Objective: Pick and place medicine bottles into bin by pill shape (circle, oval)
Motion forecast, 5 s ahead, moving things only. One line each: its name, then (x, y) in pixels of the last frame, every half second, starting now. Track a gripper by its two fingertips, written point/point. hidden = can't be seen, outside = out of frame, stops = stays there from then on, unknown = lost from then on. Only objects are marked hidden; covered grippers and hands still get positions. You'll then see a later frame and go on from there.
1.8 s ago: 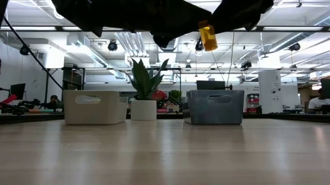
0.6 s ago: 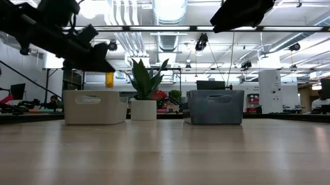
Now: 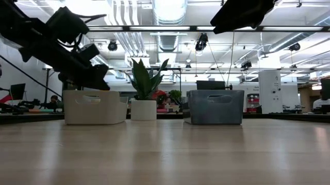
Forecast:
robot's left gripper: (103, 87)/(107, 88) (102, 93)/(107, 93) (105, 82)/(111, 82) (115, 53)/(117, 48) (115, 43)/(117, 37) (135, 20)/(136, 13) (141, 15)/(142, 8) (140, 16)/(142, 10) (140, 17)/(142, 11) (140, 17)/(142, 11) (140, 15)/(141, 9)
robot's right gripper: (212, 26)/(215, 33) (211, 25)/(214, 33) (211, 23)/(213, 31) (239, 26)/(239, 46) outside outside outside outside outside outside outside

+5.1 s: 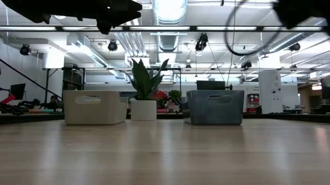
red pill bottle with white cap: hidden (228, 56) (216, 73) (214, 87) hidden hidden hidden hidden hidden hidden (221, 109)
robot's left gripper: (139, 14)/(141, 8) (139, 14)/(140, 8) (139, 16)/(140, 10) (138, 14)/(139, 9) (138, 15)/(139, 9) (138, 15)/(139, 9) (138, 15)/(139, 9) (138, 15)/(139, 9) (138, 15)/(139, 10) (117, 25)/(116, 21) (96, 30)/(94, 28)
robot's right gripper: outside (228, 52)/(232, 56) (211, 73)/(214, 74) (212, 84)/(215, 84) (218, 96)/(219, 96) (220, 105)/(222, 104) (219, 107)/(221, 106) (218, 103)/(220, 103) (211, 84)/(214, 85) (197, 57)/(197, 60) (216, 42)/(215, 44)

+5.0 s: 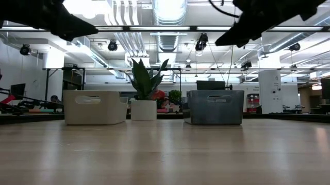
robot's left gripper: (96, 30)/(94, 28) (82, 26)/(80, 25) (80, 36)/(78, 35) (73, 43)/(71, 42) (74, 46)/(72, 45) stops
robot's right gripper: (216, 42)/(215, 44) (235, 39)/(234, 40) (244, 46)/(244, 46) (250, 47)/(249, 47) (249, 65)/(248, 65) stops

